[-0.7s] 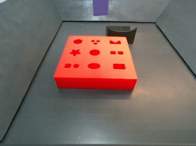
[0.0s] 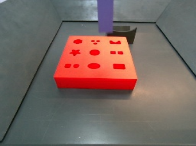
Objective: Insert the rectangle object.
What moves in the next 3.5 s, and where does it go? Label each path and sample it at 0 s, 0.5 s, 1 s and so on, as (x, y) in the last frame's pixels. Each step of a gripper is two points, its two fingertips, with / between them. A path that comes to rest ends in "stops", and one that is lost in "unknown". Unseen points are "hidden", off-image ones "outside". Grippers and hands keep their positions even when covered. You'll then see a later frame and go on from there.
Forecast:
purple rectangular block: (105, 12) (113, 22) (120, 32) (122, 40) (121, 46) (120, 52) (118, 60) (118, 65)
robot gripper: outside outside (114, 30)/(130, 30) (114, 35)/(130, 35) (114, 42)/(130, 42) (113, 48)/(129, 48) (111, 56)/(126, 56) (111, 62)/(126, 62)

